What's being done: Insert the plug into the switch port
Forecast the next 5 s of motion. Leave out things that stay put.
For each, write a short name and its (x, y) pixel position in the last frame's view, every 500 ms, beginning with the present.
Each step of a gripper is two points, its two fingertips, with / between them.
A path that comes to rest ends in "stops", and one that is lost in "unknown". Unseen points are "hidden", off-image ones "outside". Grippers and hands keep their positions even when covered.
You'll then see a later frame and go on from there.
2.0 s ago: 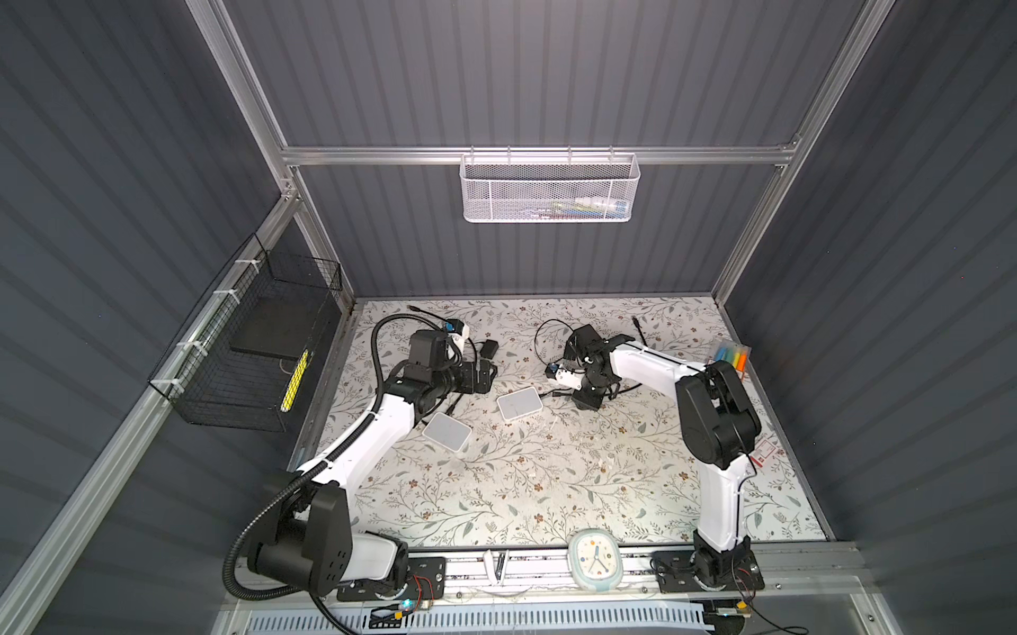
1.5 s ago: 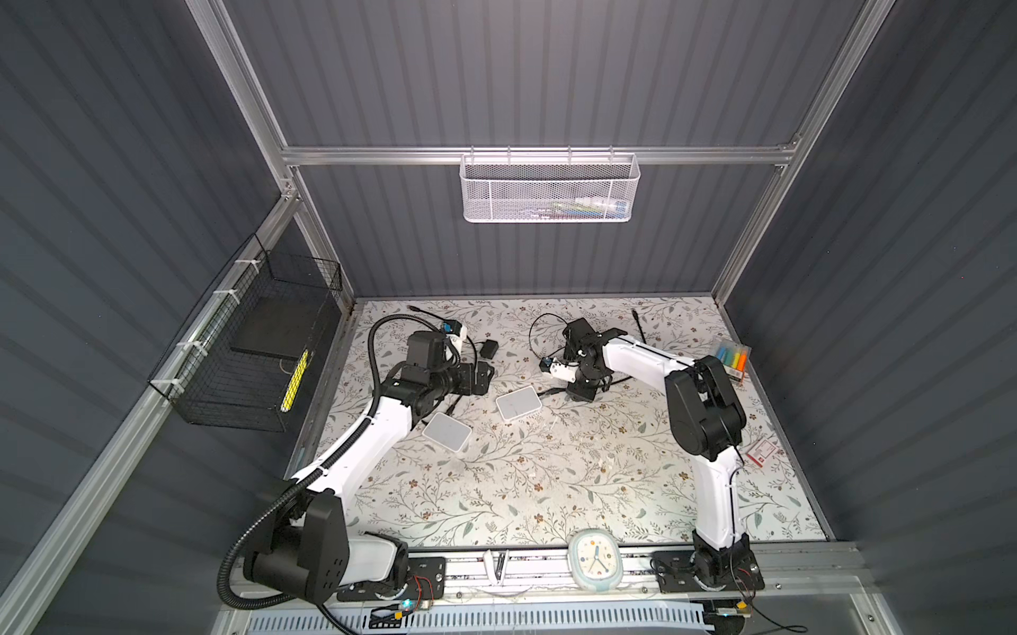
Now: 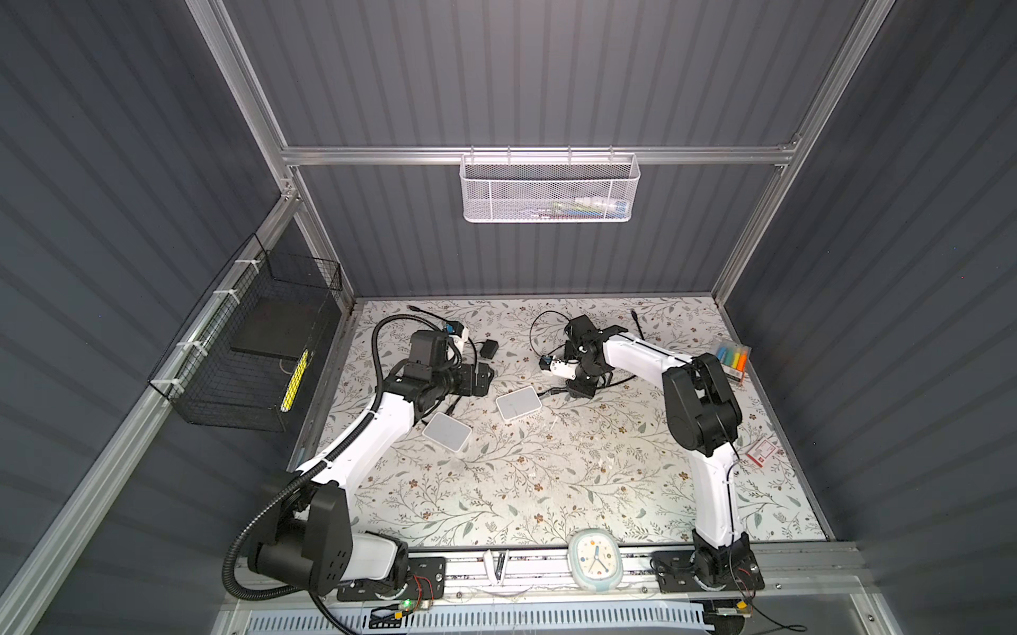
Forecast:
black cable with plug: (631, 376) (641, 397) (652, 419) (645, 424) (633, 422) (630, 423) stops
robot's left gripper: (457, 369)/(492, 374) (457, 371)/(492, 375) (463, 369)/(496, 372) (493, 382)/(508, 382) (506, 387)/(512, 387) (514, 387)/(518, 387) stops
robot's right gripper: (572, 397)/(575, 388) (580, 407)/(580, 406) (590, 409)/(590, 409) (561, 408)/(561, 408) (553, 403)/(553, 402) (547, 406)/(547, 405) stops

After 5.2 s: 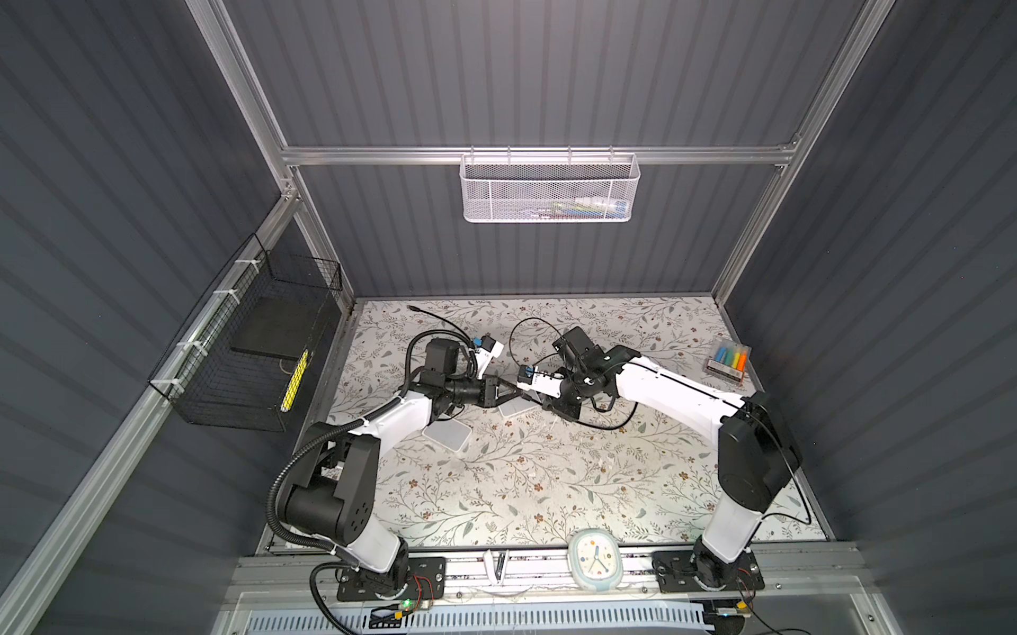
robot's left gripper: (521, 391)/(522, 392) (521, 391)/(522, 392) (522, 391)/(523, 391) (522, 392)/(523, 392) (516, 388)/(523, 390) (518, 390)/(522, 391) (520, 392)/(521, 392) (520, 392)/(521, 392) (520, 392)/(521, 392) (504, 385)/(516, 387) (482, 377)/(496, 377)
robot's right gripper: (543, 408)/(544, 408) (542, 409)/(543, 402) (528, 406)/(530, 394) (521, 402)/(522, 395) (522, 401)/(523, 396) (521, 399)/(522, 395) (522, 401)/(523, 395) (526, 406)/(528, 397) (526, 401)/(527, 396) (529, 401)/(530, 397) (543, 419)/(544, 416)

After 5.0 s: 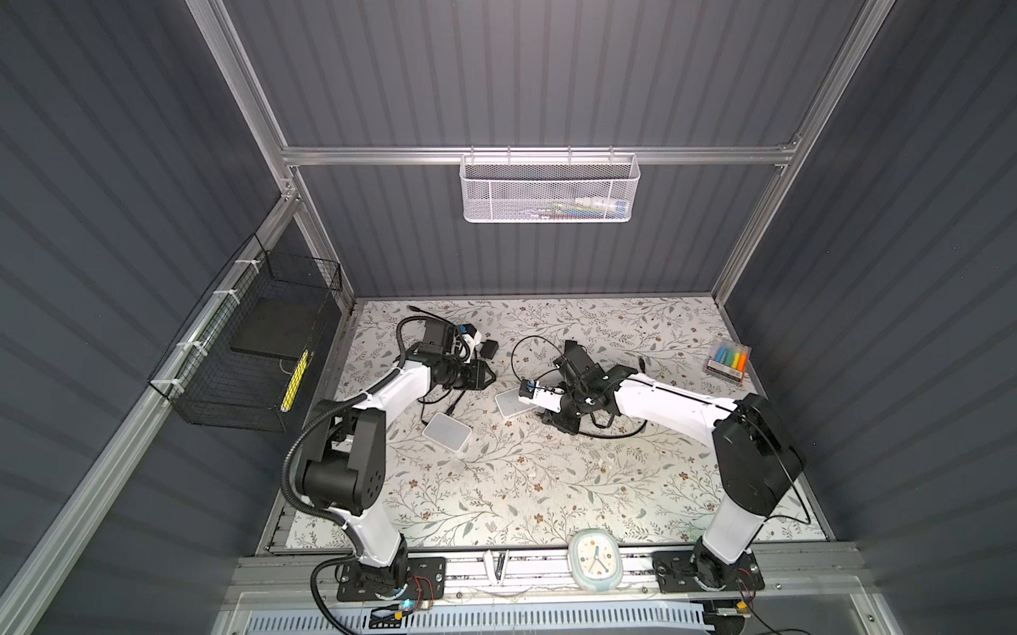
black cable with plug: (636, 432) (639, 437) (641, 443) (644, 451) (645, 449) (645, 449) (645, 451) stops
robot's left gripper: (482, 378)/(496, 378) (493, 380)/(504, 380) (500, 379)/(511, 379) (502, 380)/(512, 380) (502, 387)/(512, 387) (499, 395)/(508, 394) (503, 382)/(512, 383) (507, 385)/(515, 384) stops

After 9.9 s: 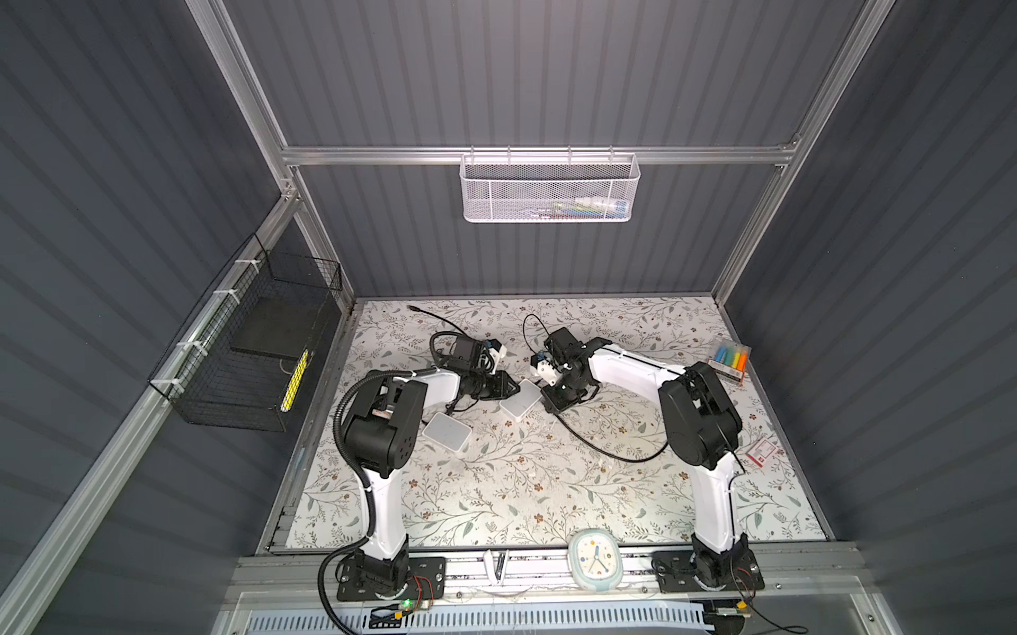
robot's left gripper: (515, 390)/(520, 390) (516, 389)/(521, 389) (513, 391)/(522, 391) (517, 373)/(526, 374) (532, 387)/(539, 387) (535, 390)/(540, 390) (536, 392)/(540, 392) stops

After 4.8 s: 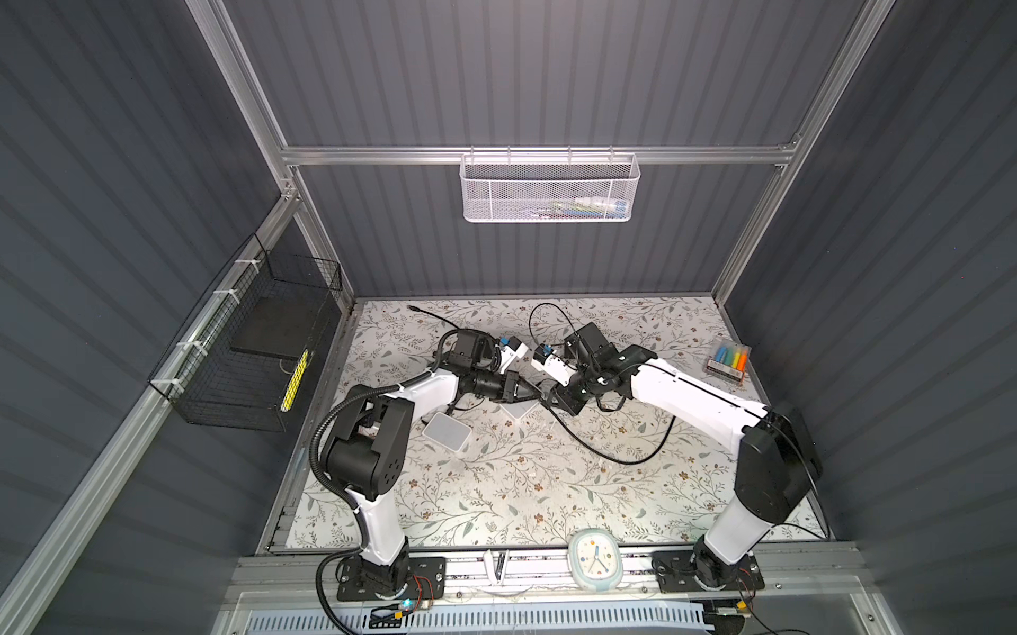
robot's left gripper: (540, 395)/(540, 395) (538, 397)/(539, 397) (538, 397)/(539, 397) (538, 396)/(539, 396) (538, 395)/(539, 395) (537, 394)/(538, 394) (514, 388)/(524, 385) (507, 385)/(518, 383) (511, 385)/(520, 383) stops

